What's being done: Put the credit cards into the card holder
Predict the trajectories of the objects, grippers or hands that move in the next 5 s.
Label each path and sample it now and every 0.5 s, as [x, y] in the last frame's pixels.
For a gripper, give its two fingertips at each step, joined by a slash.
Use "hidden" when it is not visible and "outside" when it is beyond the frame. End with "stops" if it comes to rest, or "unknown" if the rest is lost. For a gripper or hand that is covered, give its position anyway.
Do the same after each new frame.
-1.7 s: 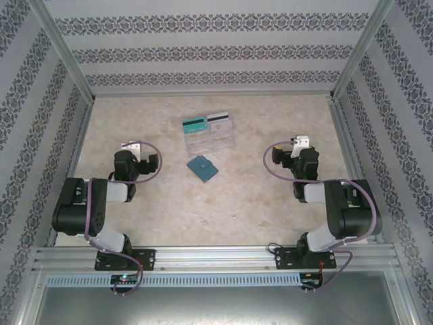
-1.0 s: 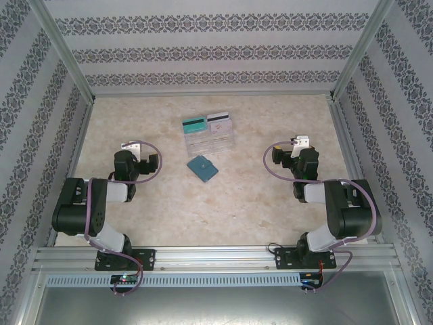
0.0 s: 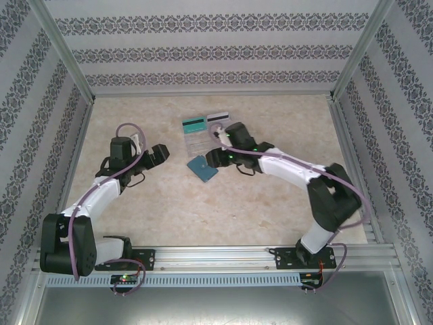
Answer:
blue card holder wallet: [202, 169] [203, 170] [203, 171] [204, 173] [204, 184] [204, 186] [204, 186] [204, 185] [205, 182] stops
robot's left gripper: [150, 159]/[167, 151] [151, 170]/[168, 160] [154, 172]/[170, 160] [163, 172]/[178, 161] [172, 169]/[184, 160] [191, 170]/[204, 170] [200, 183]/[212, 189] [199, 187]/[210, 193] [197, 187]/[198, 188] [194, 176]/[204, 178] [199, 175]/[213, 176]
robot's right gripper: [210, 158]/[220, 155] [200, 168]/[208, 163] [201, 167]/[207, 163] [205, 168]/[206, 167] [218, 179]/[218, 179] [226, 180]/[226, 180] [225, 179]/[225, 179] [225, 180]/[225, 180] [227, 181]/[227, 181] stops

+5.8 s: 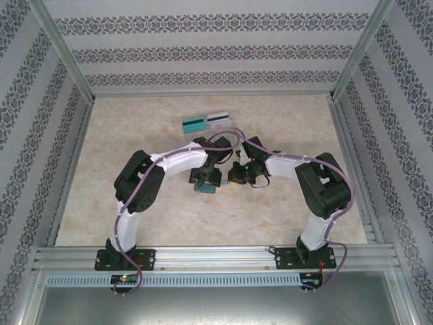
blue card holder wallet: [206, 180] [205, 180] [206, 177] [209, 176] [213, 176] stops
robot's left gripper: [198, 183]/[213, 186] [207, 185]/[209, 185] [206, 184]/[207, 184] [189, 175]/[190, 175] [187, 170]/[202, 172] [203, 175]/[219, 184] [205, 176]/[221, 186] [211, 181]/[216, 184] [213, 179]/[213, 179] [195, 179]/[195, 179] [197, 179]/[197, 179]
robot's right gripper: [229, 180]/[230, 180] [229, 180]/[229, 180] [231, 181]/[231, 181] [233, 181]/[234, 181] [237, 181]/[238, 181] [238, 181]/[239, 181] [239, 180]/[239, 181] [239, 180]/[240, 180] [240, 180]/[240, 181] [244, 180]/[244, 181] [243, 176]/[248, 178]

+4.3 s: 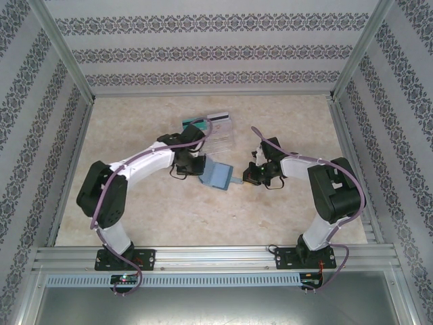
blue card holder wallet: [216, 175] [215, 178] [212, 177] [210, 176] [208, 176] [206, 177] [211, 178] [213, 178] [206, 179] [207, 177] [207, 176]
robot's left gripper: [200, 173]/[200, 173] [196, 181]/[196, 180] [198, 175]/[198, 175] [199, 179]/[199, 179] [188, 181]/[189, 181] [175, 188]/[185, 186] [179, 163]/[191, 160] [176, 181]/[186, 177] [183, 184]/[192, 178] [192, 180]/[193, 180] [194, 166]/[195, 166]
robot's right gripper: [243, 180]/[244, 181] [244, 181]/[246, 181] [246, 162]/[252, 164] [207, 168]/[209, 168] [208, 174]/[210, 174] [210, 173]/[212, 174] [211, 175]/[213, 175] [203, 174]/[205, 174] [196, 177]/[199, 177] [197, 177]/[199, 177] [225, 137]/[232, 138]

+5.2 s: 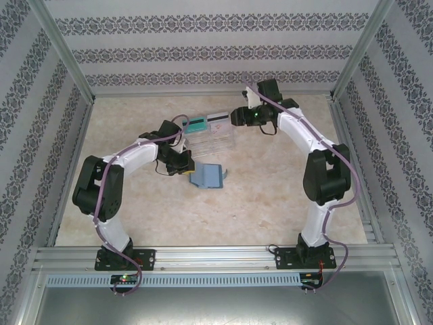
robot's right gripper: [233, 120]/[244, 120] [223, 102]/[231, 104] [217, 116]/[225, 119] [225, 116]/[235, 117] [224, 123]/[235, 117] [224, 126]/[236, 119] [223, 126]/[234, 119] [224, 123]/[233, 118] [226, 117]/[236, 112] [225, 117]/[234, 112] [224, 130]/[238, 122]

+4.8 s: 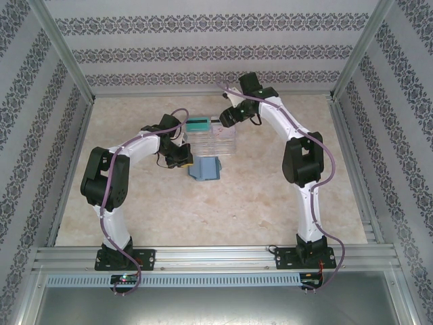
clear acrylic card stand: [210, 137] [210, 137] [210, 137] [211, 135] [211, 135] [210, 134] [210, 133] [209, 130] stops
teal credit card: [198, 124] [198, 124] [198, 124] [198, 123] [197, 123] [196, 122] [195, 121] [197, 116] [198, 112] stops
white credit card: [222, 123] [222, 123] [222, 123] [222, 120] [221, 118] [220, 118] [219, 117] [220, 116] stops
robot's right gripper: [224, 122]/[236, 115] [224, 133]/[239, 124] [223, 133]/[237, 123] [225, 128]/[237, 119] [226, 126]/[235, 119] [230, 124]/[234, 121] [231, 124]/[233, 123] [232, 122]/[232, 122] [229, 125]/[238, 120] [221, 123]/[238, 112] [222, 124]/[238, 113]

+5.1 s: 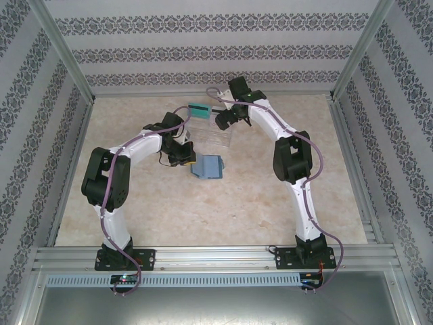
robot's right gripper: [222, 123]/[238, 112] [223, 122]/[237, 113] [225, 119]/[236, 113] [224, 121]/[236, 114] [222, 122]/[237, 112] [219, 123]/[234, 113] [221, 125]/[234, 115] [222, 118]/[235, 110] [224, 115]/[233, 110] stops

